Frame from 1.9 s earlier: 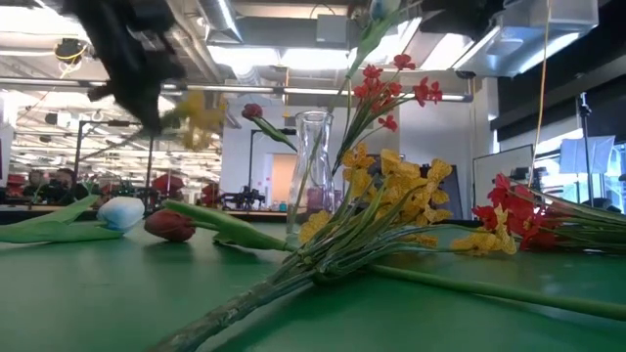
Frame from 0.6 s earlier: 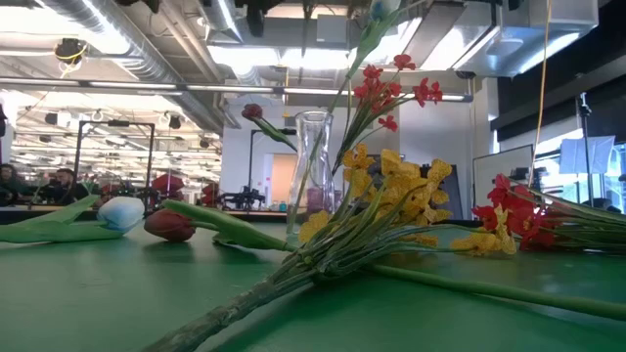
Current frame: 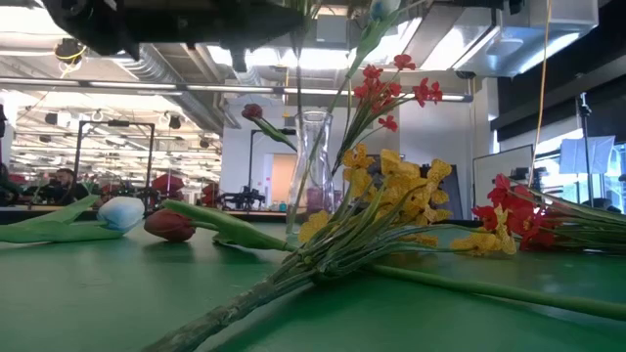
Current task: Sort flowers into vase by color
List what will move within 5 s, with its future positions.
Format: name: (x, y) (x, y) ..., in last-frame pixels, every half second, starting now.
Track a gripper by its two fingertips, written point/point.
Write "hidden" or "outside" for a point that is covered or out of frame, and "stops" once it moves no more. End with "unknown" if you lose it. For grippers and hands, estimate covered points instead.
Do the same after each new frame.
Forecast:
yellow flower bunch: (301, 24) (298, 29) (297, 37) (293, 35) (311, 70) stops
robot's left gripper: (304, 19)/(304, 18) (301, 31)/(302, 26) (296, 53)/(298, 35) (287, 49)/(290, 25) (287, 61)/(292, 41) (220, 63)/(224, 43) (78, 138)/(85, 120) (25, 190)/(38, 174) (124, 146)/(129, 120) (183, 97)/(184, 65) (218, 68)/(223, 30)
robot's right gripper: outside/(452, 3) outside/(450, 3) outside/(451, 3) outside/(451, 3) outside/(449, 5) outside/(450, 9) outside/(448, 13) outside/(448, 13) outside outside outside

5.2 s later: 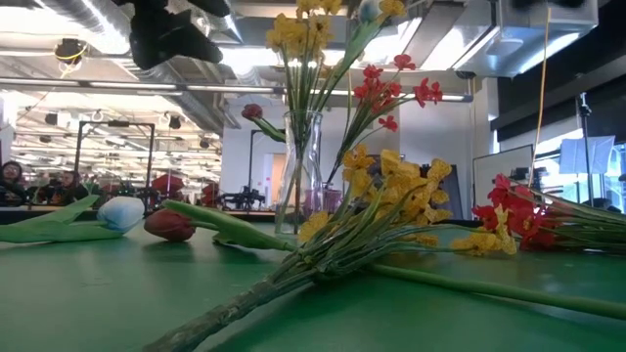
yellow flower bunch: (356, 239) (356, 239) (342, 225) (346, 220) (349, 214) (374, 219) (387, 226) (396, 233) (374, 175) (351, 117) (337, 82)
robot's left gripper: (222, 61)/(226, 19) (201, 68)/(196, 3) (186, 72)/(178, 1) (190, 75)/(182, 9) (197, 77)/(192, 16) (199, 75)/(194, 12) (198, 76)/(193, 14) (197, 76)/(192, 14) (196, 76)/(190, 14) (195, 77)/(190, 15) outside
robot's right gripper: outside/(527, 4) (461, 123)/(492, 181) (369, 203)/(412, 238) (372, 228)/(392, 242) (373, 161)/(374, 162) (388, 91)/(391, 99) (401, 48)/(419, 110) (386, 161)/(419, 208) (370, 226)/(405, 256) (380, 211)/(382, 214) outside

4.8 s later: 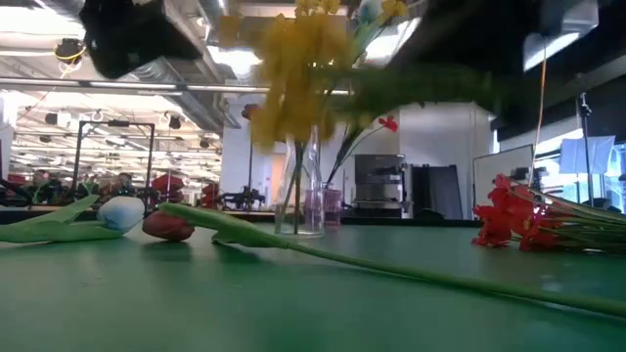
yellow flower bunch: (337, 82) hidden hidden hidden hidden hidden hidden hidden hidden hidden (291, 29)
robot's left gripper: (198, 54)/outside outside outside outside outside outside outside outside outside outside (287, 10)/(287, 10)
robot's right gripper: (387, 81)/(388, 84) outside outside outside outside outside outside outside outside (370, 107)/(397, 118) (347, 119)/(377, 131)

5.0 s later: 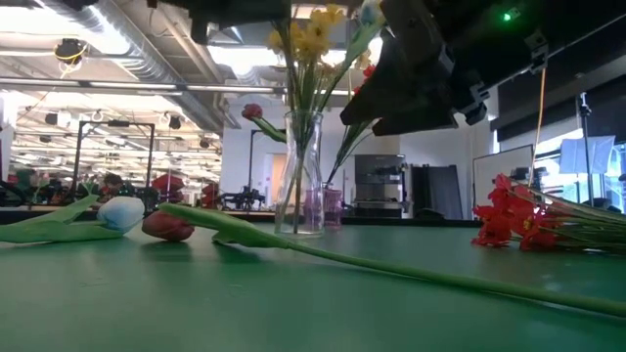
yellow flower bunch: (311, 76) (315, 76) (337, 76) (341, 76) (344, 76) (345, 76) (347, 74) (337, 68) (319, 65) (310, 62) (314, 61)
yellow flower bunch: (291, 29) (287, 31) (299, 37) (306, 30) (313, 23) (309, 35) (308, 37) (306, 31) (301, 45) (301, 57) (303, 61)
clear glass vase: (301, 176) (301, 176) (331, 178) (337, 178) (343, 178) (339, 178) (342, 177) (322, 175) (321, 171) (324, 167) (326, 167)
light blue tulip: (337, 78) (335, 78) (348, 74) (355, 74) (362, 74) (356, 74) (360, 74) (347, 71) (332, 67) (324, 63) (325, 63)
robot's left gripper: (287, 10)/(287, 10) (291, 46)/(291, 46) (301, 74)/(302, 73) (307, 39)/(307, 38) (314, 36)/(314, 36) (314, 64)/(314, 64) (314, 67)/(314, 67) (311, 51)/(311, 51) (296, 79)/(297, 79) (297, 79)/(298, 78) (289, 63)/(296, 50)
robot's right gripper: (347, 119)/(377, 131) (348, 118)/(378, 130) (347, 116)/(378, 129) (348, 115)/(380, 126) (334, 138)/(366, 144) (329, 149)/(361, 154) (332, 154)/(353, 157) (318, 145)/(333, 151) (307, 136)/(322, 145) (308, 135)/(323, 143) (313, 135)/(329, 141)

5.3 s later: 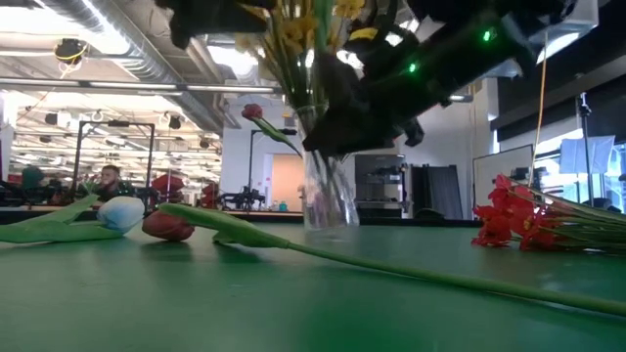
yellow flower bunch: (297, 68) (306, 61) (312, 56) stops
light blue tulip: (322, 66) (334, 65) stops
red flower bunch: (550, 219) (550, 219) (550, 219) (550, 219) (550, 219) (550, 219) (550, 219) (550, 219) (526, 194) (476, 54) hidden
robot's left gripper: (268, 26)/(276, 4) (237, 14)/outside (231, 20)/outside (231, 22)/(237, 0) (222, 39)/(229, 20) (213, 21)/outside outside outside outside outside outside
robot's right gripper: (313, 147)/(329, 151) (317, 158)/(333, 160) (322, 184)/(344, 186) (323, 181)/(349, 185) (354, 125)/(373, 138) (486, 62)/(465, 100) outside outside outside (537, 108)/(538, 108) outside

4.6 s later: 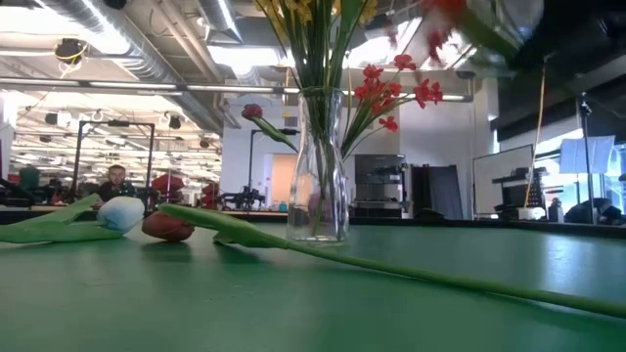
red flower bunch: (466, 22) hidden hidden hidden hidden hidden hidden hidden hidden hidden (289, 41)
robot's left gripper: outside outside outside outside outside outside outside outside (277, 38)/(277, 37) (292, 78)/(292, 77) (313, 78)/(313, 78)
robot's right gripper: (515, 72)/(515, 72) outside outside outside outside outside outside outside (402, 11)/(404, 25) (437, 14)/(438, 29) (436, 32)/(438, 44)

